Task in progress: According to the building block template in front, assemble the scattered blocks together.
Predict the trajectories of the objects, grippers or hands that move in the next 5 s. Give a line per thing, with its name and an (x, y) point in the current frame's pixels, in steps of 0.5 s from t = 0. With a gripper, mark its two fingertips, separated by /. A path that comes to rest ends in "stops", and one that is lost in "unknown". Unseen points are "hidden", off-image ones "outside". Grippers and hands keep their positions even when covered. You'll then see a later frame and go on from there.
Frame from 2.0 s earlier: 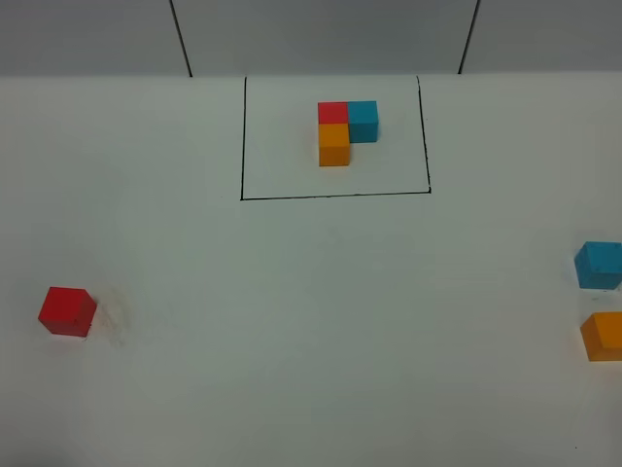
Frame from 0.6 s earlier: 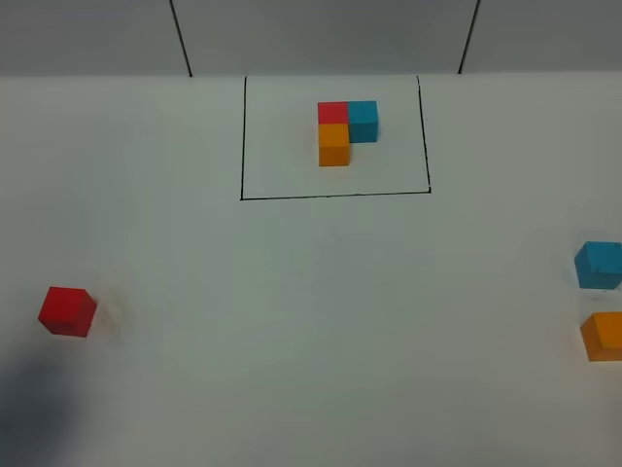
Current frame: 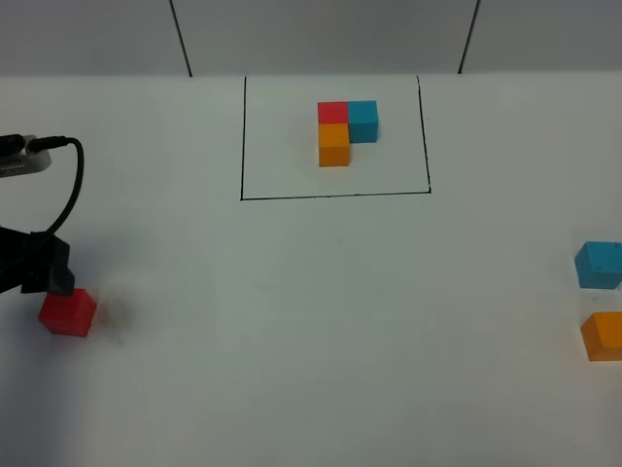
red cube: (67, 311) (67, 311) (67, 311) (61, 311) (134, 233) (291, 259) (328, 281) (334, 285) (340, 289) stops
left gripper: (62, 293)/(60, 265) (76, 301)/(72, 271) (89, 315)/(86, 282) (78, 313)/(76, 290) (126, 243)/(142, 222) (294, 278)/(289, 246) (323, 290)/(326, 260) (302, 262)/(311, 235) (280, 234)/(297, 211) (55, 213)/(64, 195) outside

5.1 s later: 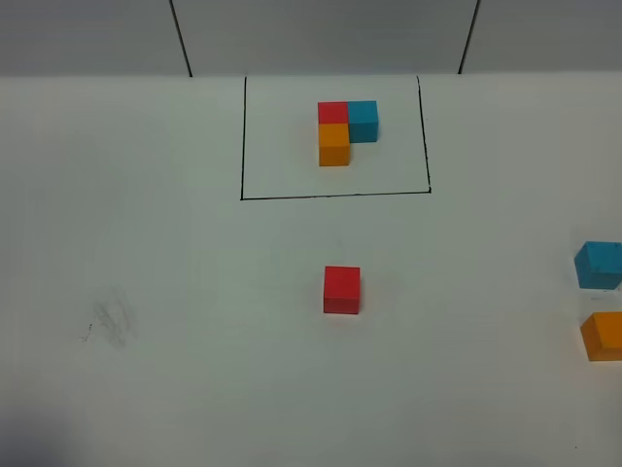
right gripper: outside outside outside outside outside outside outside (608, 344)/(603, 293) (590, 351)/(583, 302) (593, 351)/(587, 305) (592, 348)/(590, 311)

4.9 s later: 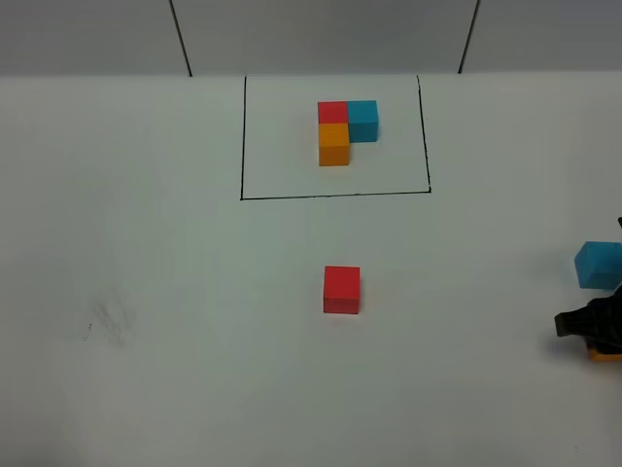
orange cube: (607, 337) (563, 329) (488, 374) (419, 362) (349, 350) (325, 345) (329, 343) hidden hidden hidden hidden
right gripper: (600, 350)/(596, 312) (549, 337)/(562, 306) (468, 381)/(503, 359) (395, 370)/(440, 357) (322, 359)/(376, 355) (296, 354)/(353, 354) (302, 353)/(357, 355) (305, 349)/(359, 353) (306, 341)/(361, 345) (304, 336)/(359, 340) (304, 337)/(359, 336)

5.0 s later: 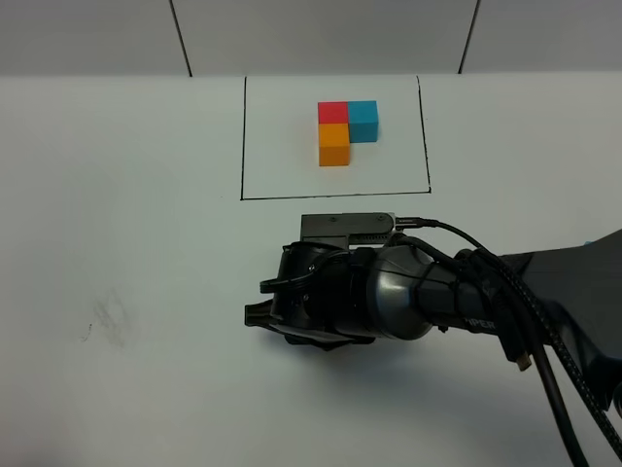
right gripper: (304, 337)/(359, 336) (294, 340)/(377, 337) (283, 343)/(395, 338) (451, 202)/(505, 184) (619, 60)/(616, 31) outside outside outside outside outside (620, 238)/(620, 201)

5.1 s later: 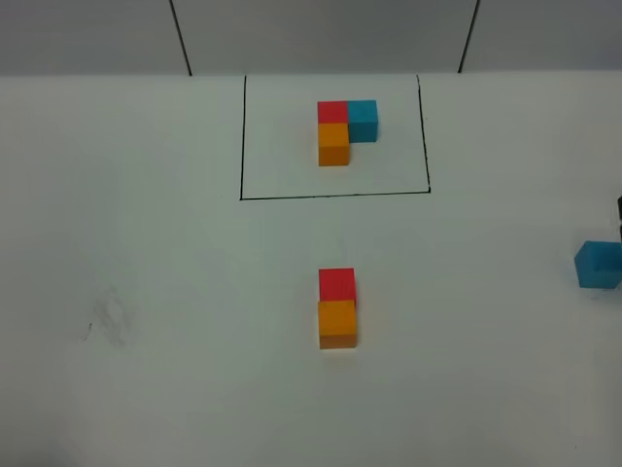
blue cube: (600, 265) (600, 265) (600, 265) (600, 265) (600, 247) (497, 225) (428, 245) (383, 258) (376, 266) (377, 274) (375, 280)
right gripper: (620, 238)/(620, 201) (605, 247)/(607, 201) (587, 260)/(586, 216) (568, 274)/(566, 231) (584, 257)/(583, 222) (490, 244)/(503, 211) (425, 265)/(431, 232) (383, 279)/(384, 244) (376, 286)/(376, 251) (377, 294)/(377, 259) (376, 300)/(375, 265)

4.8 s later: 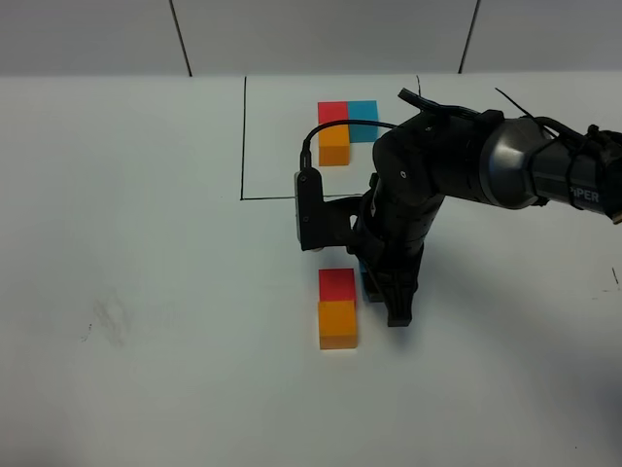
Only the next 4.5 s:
blue cube: (377, 278) (373, 284) (369, 288) stops
right gripper: (377, 299)/(377, 264) (373, 303)/(373, 268) (380, 305)/(377, 270) (419, 299)/(408, 265) (458, 292)/(439, 260) (480, 289)/(457, 257) outside outside outside outside

